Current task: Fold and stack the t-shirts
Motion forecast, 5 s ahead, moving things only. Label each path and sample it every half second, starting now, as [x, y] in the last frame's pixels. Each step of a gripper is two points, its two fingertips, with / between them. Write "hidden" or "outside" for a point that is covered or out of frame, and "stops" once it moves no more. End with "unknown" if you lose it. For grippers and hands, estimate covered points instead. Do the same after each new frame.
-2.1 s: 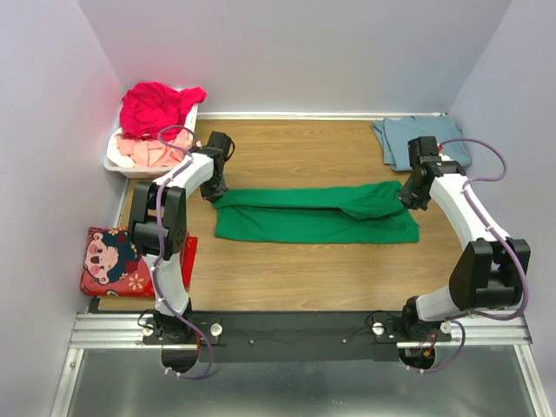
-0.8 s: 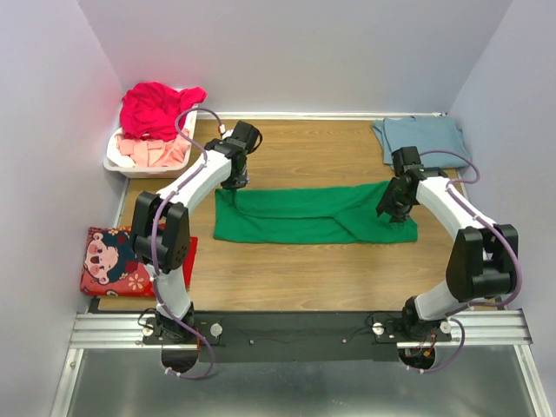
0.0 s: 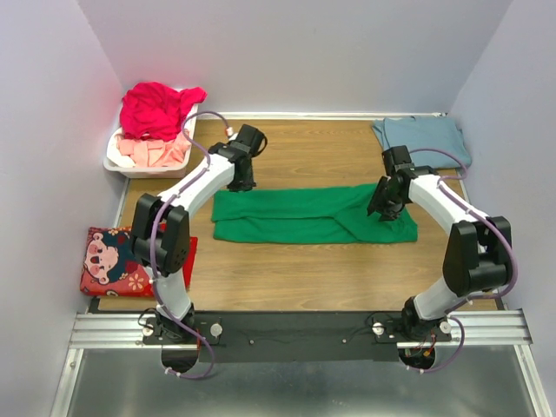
robot's left gripper: [240, 190]/[243, 190] [292, 192]/[295, 193] [297, 198]/[300, 199] [298, 198]/[300, 199] [296, 199]/[298, 199] [296, 198]/[297, 199] [295, 201]/[297, 201] [295, 204]/[297, 204] stops
robot's right gripper: [370, 214]/[379, 219] [341, 222]/[351, 224] [340, 229]/[350, 231] [348, 224]/[356, 226] [353, 217]/[353, 217] [348, 211]/[358, 213] [357, 221]/[365, 223] [380, 234]/[388, 236] [379, 244]/[386, 246] [378, 244]/[383, 246] [379, 242]/[379, 242]

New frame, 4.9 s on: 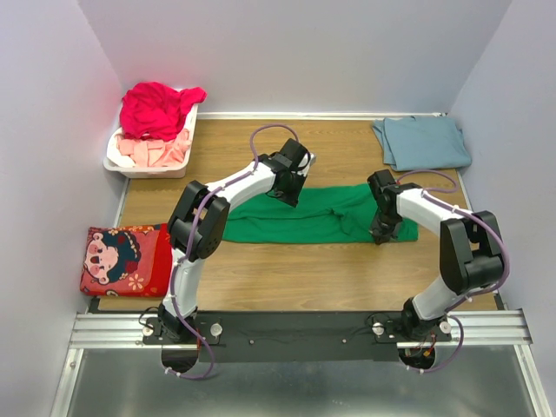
robot's left gripper: [294, 205]/[296, 206] [294, 205]/[296, 205] [297, 199]/[299, 200] [305, 194]/[307, 195] [330, 196]/[336, 201] [341, 185]/[356, 196] [344, 191]/[354, 198] [340, 199]/[349, 204] [338, 197]/[346, 201] [339, 192]/[348, 197] [344, 194]/[344, 194]
robot's right gripper: [379, 242]/[379, 242] [382, 209]/[382, 209] [379, 190]/[379, 190] [373, 176]/[373, 176] [367, 177]/[367, 177] [365, 175]/[365, 175] stops

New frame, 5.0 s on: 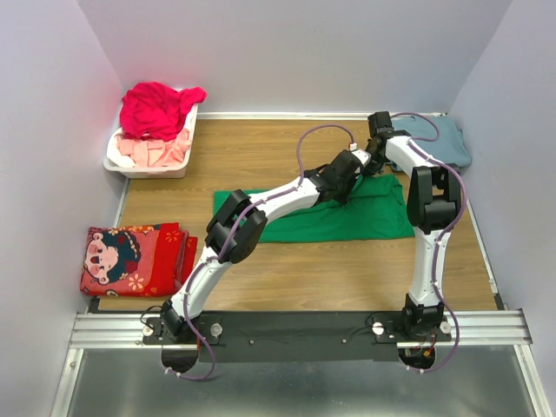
green t-shirt: [317, 212] [317, 212] [317, 212] [317, 212] [317, 213] [317, 214] [318, 214] [318, 213] [313, 209] [304, 202] [295, 196]
robot's left gripper: [344, 194]/[344, 194] [342, 194]/[342, 194] [340, 202]/[340, 202] [334, 223]/[334, 223] [334, 223]/[334, 223] [333, 229]/[334, 229] [307, 200]/[313, 203] [273, 197]/[279, 199] [259, 205]/[266, 206] [254, 209]/[259, 209] [265, 175]/[271, 176]
robot's right gripper: [363, 175]/[363, 175] [368, 176]/[368, 176] [381, 193]/[381, 193] [387, 220]/[387, 220] [388, 240]/[388, 240] [390, 242]/[394, 244] [385, 230]/[393, 234] [374, 212]/[382, 216] [367, 194]/[373, 197] [350, 164]/[355, 167] [351, 156]/[359, 160]

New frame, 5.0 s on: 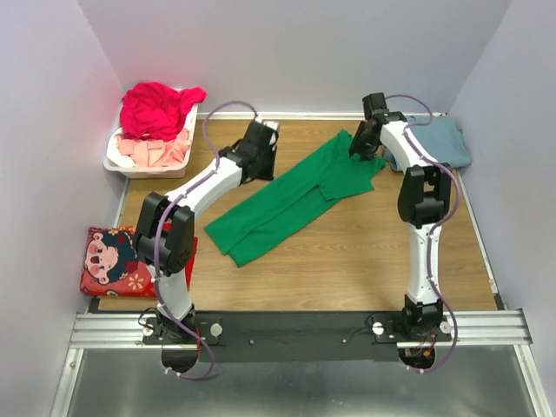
green t-shirt: [295, 196] [295, 196] [295, 196] [295, 196] [282, 189] [278, 188] [277, 188] [276, 188] [278, 191] [289, 205] [291, 208]
robot's left gripper: [265, 175]/[271, 176] [313, 151]/[318, 153] [331, 164]/[343, 171] [319, 172]/[331, 177] [294, 161]/[302, 162] [291, 158]/[300, 159] [269, 119]/[282, 119] [247, 125]/[259, 125] [237, 130]/[249, 129] [238, 130]/[250, 130] [239, 147]/[250, 147]
robot's right gripper: [351, 156]/[359, 160] [370, 149]/[380, 153] [373, 171]/[384, 177] [375, 179]/[386, 185] [370, 192]/[381, 197] [352, 197]/[363, 200] [299, 222]/[310, 220] [256, 232]/[266, 227] [255, 247]/[262, 242] [297, 271]/[304, 266] [308, 266]/[316, 262]

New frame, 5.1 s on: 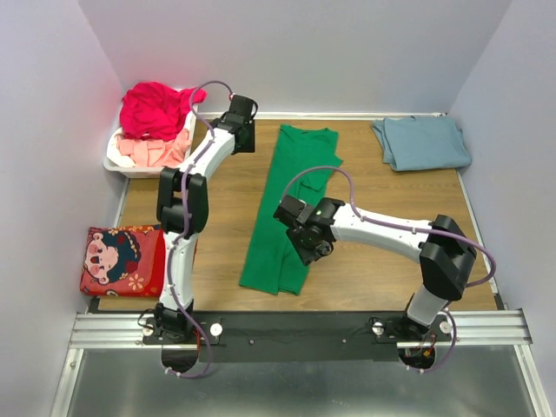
green t-shirt: [291, 208] [291, 208] [291, 208] [294, 210] [300, 215] [303, 214] [303, 214] [303, 214] [302, 215] stops
robot's left gripper: [238, 150]/[249, 151] [242, 196]/[254, 197] [250, 228]/[262, 230] [249, 244]/[261, 246] [257, 267]/[269, 271] [259, 292]/[271, 294] [271, 288]/[282, 289] [274, 290]/[285, 291] [267, 291]/[279, 291] [261, 289]/[272, 288] [256, 292]/[268, 290]
robot's right gripper: [306, 263]/[314, 259] [301, 252]/[310, 250] [297, 251]/[306, 250] [309, 265]/[317, 264] [317, 262]/[324, 262] [319, 253]/[330, 253] [328, 258]/[340, 258] [326, 280]/[338, 281] [322, 285]/[333, 286] [320, 287]/[331, 287] [315, 292]/[326, 292]

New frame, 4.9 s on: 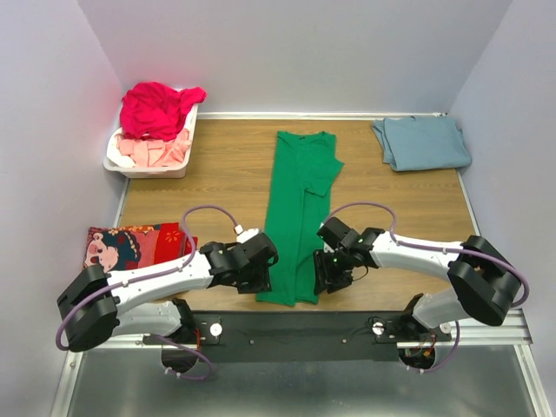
green t-shirt: [299, 216] [299, 216] [299, 216] [299, 216] [300, 217] [302, 219] [303, 213] [303, 197] [303, 190] [301, 186] [301, 184]
robot's left gripper: [258, 291]/[270, 289] [252, 295]/[264, 293] [257, 296]/[269, 294] [261, 296]/[266, 295] [264, 296]/[264, 296] [266, 299]/[266, 299] [273, 280]/[273, 280] [275, 232]/[275, 232] [276, 200]/[276, 200] [276, 186]/[276, 186] [264, 159]/[275, 158]
robot's right gripper: [315, 292]/[327, 291] [313, 293]/[324, 293] [312, 295]/[323, 294] [313, 299]/[318, 298] [319, 301]/[319, 301] [325, 304]/[325, 304] [321, 284]/[321, 284] [327, 241]/[327, 241] [330, 211]/[330, 211] [327, 200]/[327, 200] [327, 182]/[336, 183]

